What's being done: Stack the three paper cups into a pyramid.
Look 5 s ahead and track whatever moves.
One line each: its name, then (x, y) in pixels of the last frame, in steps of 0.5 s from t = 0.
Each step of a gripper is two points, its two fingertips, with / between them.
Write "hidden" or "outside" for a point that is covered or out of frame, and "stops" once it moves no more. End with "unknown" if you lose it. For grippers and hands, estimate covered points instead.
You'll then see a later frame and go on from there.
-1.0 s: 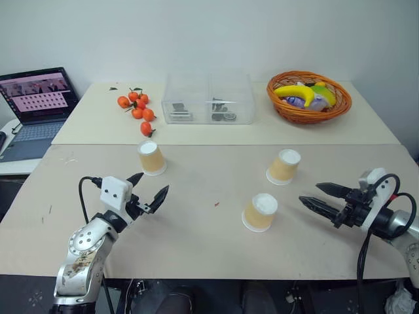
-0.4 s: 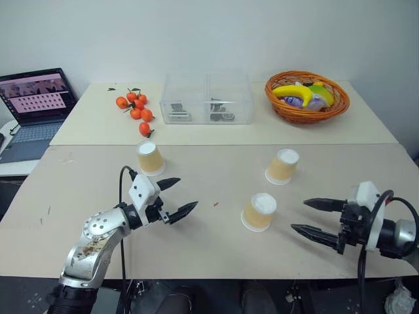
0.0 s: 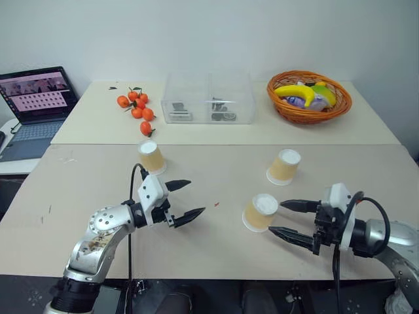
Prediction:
tan paper cup: (260, 213) (260, 213) (246, 198) (200, 181) (199, 180) (198, 182) (199, 182) (197, 182) stops
tan paper cup: (283, 167) (283, 167) (280, 166) (277, 165) (275, 164) (273, 164) (272, 163) (268, 161) (264, 160) (263, 159) (250, 167)
tan paper cup: (152, 158) (152, 158) (148, 159) (144, 159) (142, 159) (140, 160) (140, 160) (138, 161) stops
left gripper: (192, 182)/(206, 207) (191, 174)/(208, 198) (177, 181)/(197, 201) (161, 187)/(184, 205) (152, 188)/(177, 205) (160, 183)/(183, 200) (165, 183)/(187, 201) (167, 183)/(188, 202) (167, 183)/(188, 203) (164, 184)/(185, 203) (162, 186)/(184, 205)
right gripper: (280, 203)/(268, 228) (268, 194)/(257, 218) (251, 179)/(240, 199) (202, 163)/(194, 184) (202, 162)/(196, 184) (226, 165)/(221, 187) (264, 161)/(256, 181) (275, 153)/(262, 169) (282, 145)/(265, 159) (269, 144)/(253, 158) (257, 151)/(244, 167)

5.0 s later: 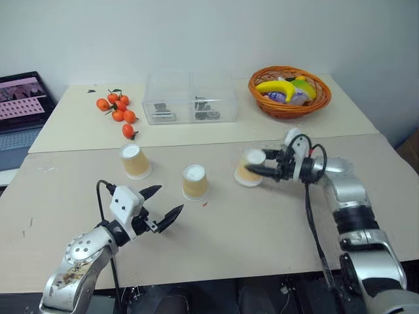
tan paper cup: (250, 167) (229, 182) (221, 182) (217, 179) (219, 177) stops
tan paper cup: (136, 162) (134, 162) (134, 162) (134, 162) (134, 162) (136, 161) (139, 160) (141, 160) (157, 146) (187, 112) (204, 134)
left gripper: (162, 186)/(184, 205) (160, 186)/(183, 204) (158, 185)/(181, 203) (158, 184)/(181, 201) (160, 180)/(183, 197) (113, 177)/(140, 183) (117, 167)/(143, 174) (128, 155)/(153, 160) (148, 133)/(172, 139) (181, 95)/(202, 106) (200, 114)/(217, 132)
right gripper: (257, 151)/(244, 167) (235, 163)/(225, 184) (225, 163)/(216, 183) (223, 160)/(213, 184) (242, 164)/(236, 181) (268, 158)/(262, 177) (263, 154)/(253, 175) (264, 154)/(252, 175) (264, 154)/(252, 175) (264, 156)/(251, 175) (269, 159)/(255, 178)

